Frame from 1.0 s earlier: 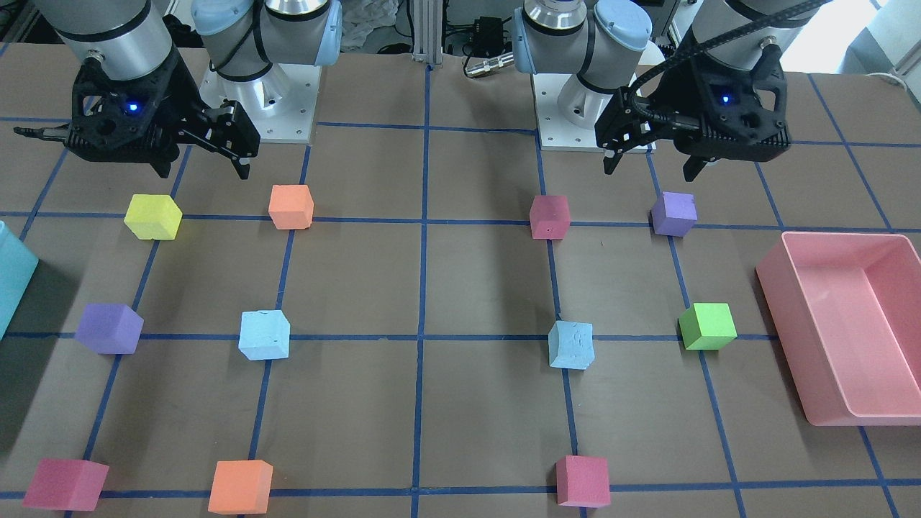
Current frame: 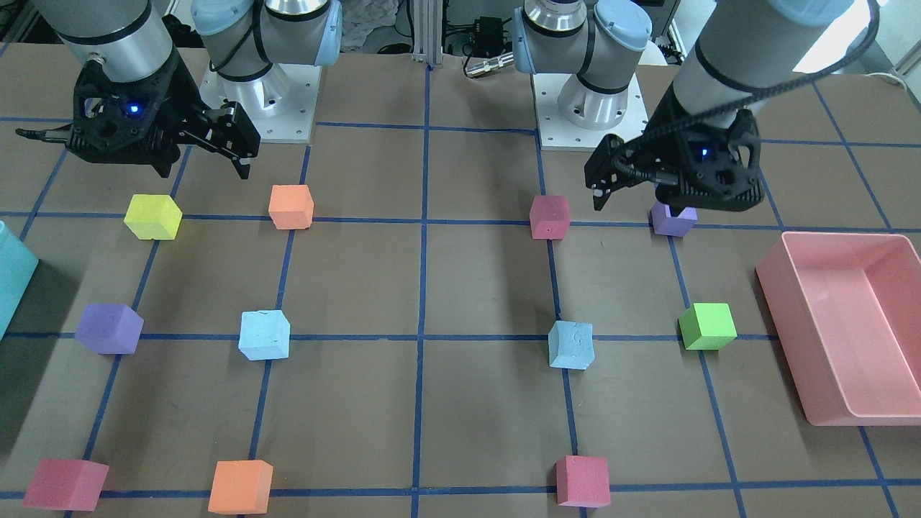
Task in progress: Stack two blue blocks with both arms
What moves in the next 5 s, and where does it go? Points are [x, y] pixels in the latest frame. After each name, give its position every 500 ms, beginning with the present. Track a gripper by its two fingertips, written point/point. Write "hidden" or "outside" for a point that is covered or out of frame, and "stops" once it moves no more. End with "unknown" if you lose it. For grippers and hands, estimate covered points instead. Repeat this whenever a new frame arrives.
light blue block: [265, 335] [265, 335] [265, 335] [265, 335] [265, 335] [265, 335] [306, 344] [359, 355] [399, 363] [408, 365] [417, 367]
robot's left gripper: [665, 222]/[596, 216] [634, 304]/[574, 300] [614, 332]/[559, 329] [596, 344]/[544, 340] [591, 342]/[541, 338] [583, 347]/[546, 344] [579, 349]/[553, 346] [583, 351]/[555, 348] [590, 360]/[561, 357] [596, 361]/[567, 359] [590, 363]/[559, 361]
robot's right gripper: [244, 174]/[172, 173] [250, 196]/[179, 195] [263, 280]/[199, 280] [281, 326]/[224, 327] [291, 331]/[237, 332] [286, 337]/[250, 338] [296, 341]/[261, 339] [376, 357]/[340, 355] [422, 361]/[389, 359] [429, 369]/[397, 368] [434, 368]/[402, 367]

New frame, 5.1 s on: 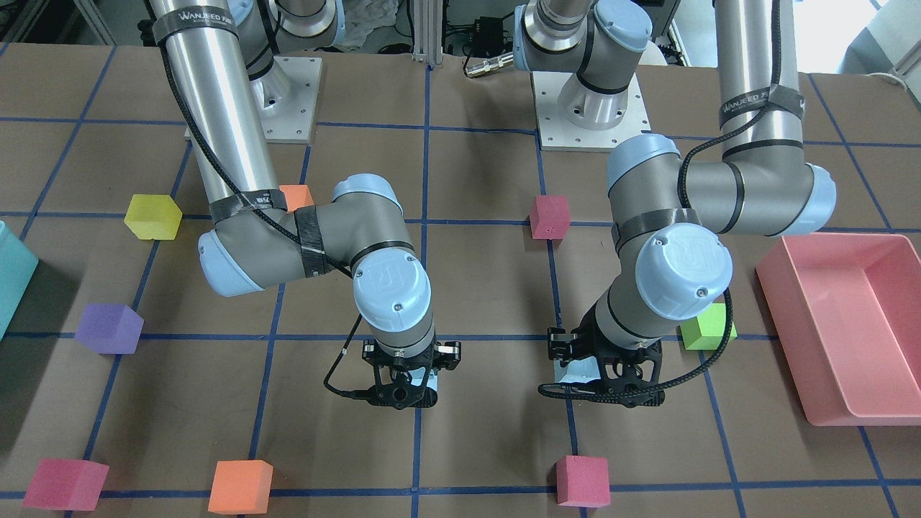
light blue block: [577, 360] [562, 351] [544, 344] [484, 343] [443, 348] [420, 355] stops
robot's left gripper: [585, 363]/[554, 361] [578, 358]/[547, 356] [565, 351]/[533, 349] [511, 347]/[479, 347] [457, 353]/[425, 354] [438, 354]/[407, 355] [435, 359]/[404, 359] [446, 361]/[389, 362] [478, 352]/[414, 353] [588, 324]/[518, 317] [652, 237]/[580, 229]
robot's right gripper: [434, 368]/[403, 367] [440, 368]/[398, 367] [431, 371]/[373, 367] [345, 332]/[280, 325] [282, 264]/[217, 260] [248, 212]/[179, 205] [249, 194]/[179, 187] [248, 181]/[177, 176] [248, 176]/[175, 173] [255, 174]/[184, 173] [254, 175]/[182, 173]

